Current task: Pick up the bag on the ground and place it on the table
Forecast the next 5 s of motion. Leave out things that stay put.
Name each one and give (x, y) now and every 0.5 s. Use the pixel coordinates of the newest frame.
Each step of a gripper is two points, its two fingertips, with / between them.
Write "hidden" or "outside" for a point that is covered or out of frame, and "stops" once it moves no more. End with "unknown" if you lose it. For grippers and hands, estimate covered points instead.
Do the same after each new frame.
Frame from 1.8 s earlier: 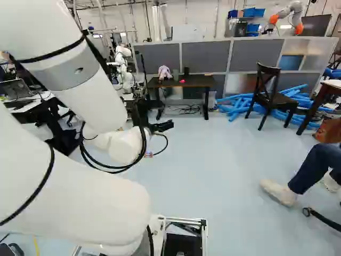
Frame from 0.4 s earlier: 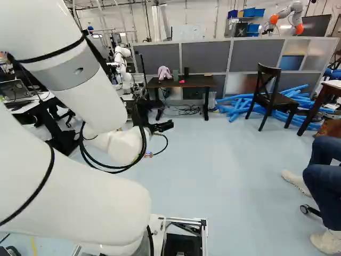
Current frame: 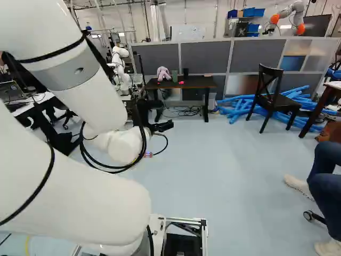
brown bag with yellow print: (129, 155) (135, 157) (140, 160) (148, 163) (157, 166) (164, 172) (165, 177) stops
black two-finger gripper: (142, 125)/(173, 124) (142, 125)/(173, 124) (142, 125)/(173, 124) (142, 125)/(173, 124) (142, 125)/(173, 124) (142, 125)/(173, 124) (142, 125)/(173, 124) (143, 124)/(173, 122) (145, 123)/(174, 122) (145, 127)/(174, 126) (146, 133)/(173, 132)

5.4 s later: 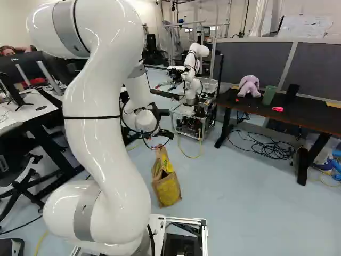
black two-finger gripper: (147, 137)/(173, 137) (148, 140)/(173, 141) (149, 144)/(172, 144) (148, 145)/(170, 145) (148, 147)/(168, 146) (148, 152)/(168, 149) (148, 156)/(167, 151) (149, 160)/(168, 154) (150, 163)/(168, 156) (150, 165)/(169, 159) (152, 168)/(169, 162)

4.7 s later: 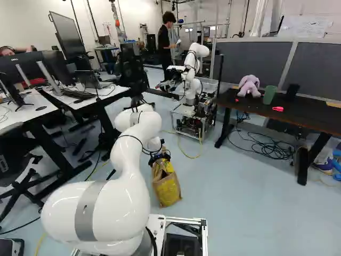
black two-finger gripper: (151, 166)/(169, 161) (152, 169)/(169, 163) (156, 170)/(166, 166) (159, 169)/(163, 167) (159, 167)/(162, 166) (158, 165)/(161, 164) stops

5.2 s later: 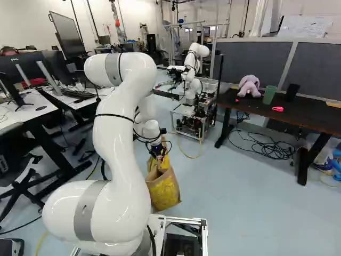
brown bag with yellow print: (163, 181) (161, 180) (160, 179) (159, 177) (158, 175) (157, 171) (159, 167) (163, 164) (163, 162) (163, 161) (161, 157)
black two-finger gripper: (158, 163)/(161, 162) (157, 161)/(160, 160) (155, 158)/(159, 157) (155, 156)/(159, 154) (154, 153)/(158, 152) (155, 149)/(159, 148) (157, 144)/(161, 143) (158, 140)/(163, 139) (157, 137)/(162, 136) (156, 133)/(162, 132) (154, 128)/(160, 127)

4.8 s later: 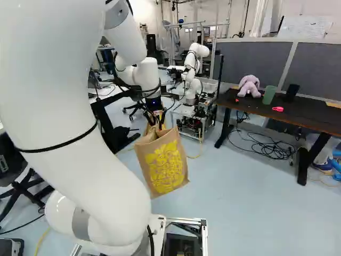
brown bag with yellow print: (161, 159) (160, 155) (158, 150) (156, 145) (155, 139) (153, 133) (153, 128) stops
black two-finger gripper: (155, 131)/(161, 130) (153, 125)/(159, 124) (151, 118)/(158, 117) (149, 111)/(156, 110) (147, 103)/(155, 102) (146, 94)/(155, 93) (146, 89)/(155, 89) stops

